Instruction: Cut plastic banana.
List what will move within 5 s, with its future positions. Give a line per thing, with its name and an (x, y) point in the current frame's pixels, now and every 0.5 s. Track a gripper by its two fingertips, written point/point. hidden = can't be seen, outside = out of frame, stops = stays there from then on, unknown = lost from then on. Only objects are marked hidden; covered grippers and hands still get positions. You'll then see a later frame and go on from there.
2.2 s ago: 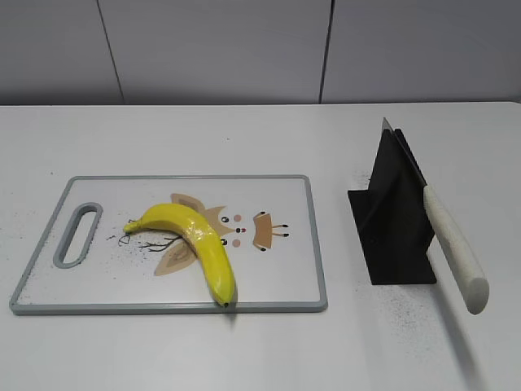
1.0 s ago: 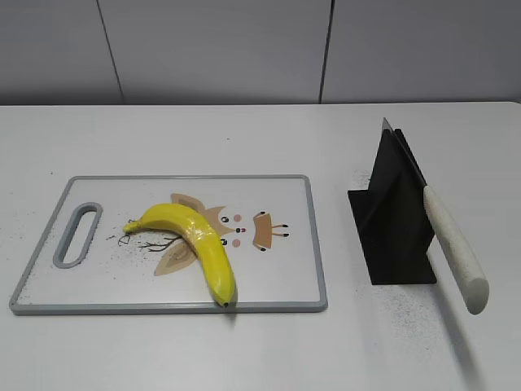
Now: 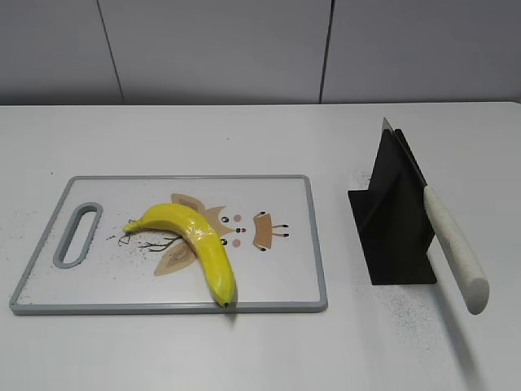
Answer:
white-handled kitchen knife: (437, 217) (437, 217) (437, 217) (437, 217) (437, 216) (439, 206) (452, 166) (479, 135) (422, 96) (332, 111) (270, 127)
robot's left gripper: outside outside outside outside outside outside outside outside outside outside (19, 93)/(28, 151)
robot's right gripper: outside outside (482, 210)/outside (426, 248)/(482, 248) (433, 267)/(458, 267) (432, 259)/(450, 260) (462, 200)/(482, 202) (511, 164)/outside (481, 86)/(496, 80) (375, 136)/(379, 124) (338, 134)/(337, 124)

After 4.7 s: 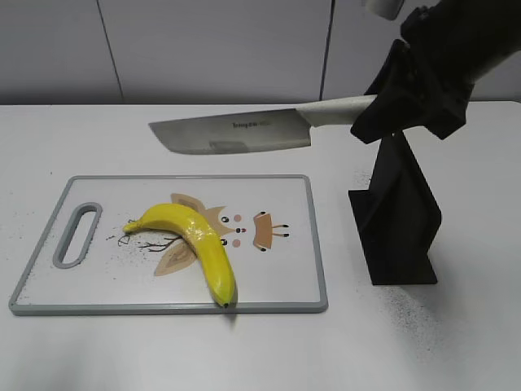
white-handled kitchen knife: (298, 125) (248, 129) (234, 127) (228, 125) (229, 158) (232, 190) (235, 208) (235, 160) (239, 144) (245, 127) (273, 61)
robot's left gripper: outside (81, 77)/(82, 127) (131, 127)/(126, 166) (128, 146)/(128, 146) (138, 198)/(138, 198) (152, 226)/(152, 227) (157, 238)/(157, 239) (142, 190)/(142, 191) (129, 159)/(130, 176) (113, 98)/(131, 149) outside/(36, 94)
robot's right gripper: (357, 136)/(359, 125) (312, 126)/(311, 117) (302, 130)/(299, 120) (293, 125)/(291, 115) (305, 172)/(303, 162) (300, 201)/(299, 192) (301, 220)/(300, 210) (303, 164)/(302, 153) (308, 149)/(308, 138) (314, 142)/(313, 132) (318, 67)/(326, 61)

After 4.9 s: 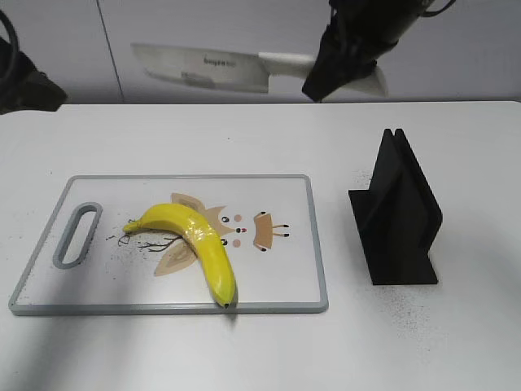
white-handled kitchen knife: (259, 71) (316, 31) (385, 35) (451, 95) (469, 141) (460, 163) (450, 181) (439, 197) (433, 205) stops
robot's left gripper: (27, 57)/(63, 102) outside outside outside stops
robot's right gripper: (312, 95)/(317, 88) (338, 39)/(350, 37) (405, 54)/(421, 54) (473, 136)/(492, 137) (491, 195)/(510, 196) (469, 198)/(487, 200) (452, 213)/(469, 214) (433, 220)/(480, 223) (457, 186)/outside outside outside

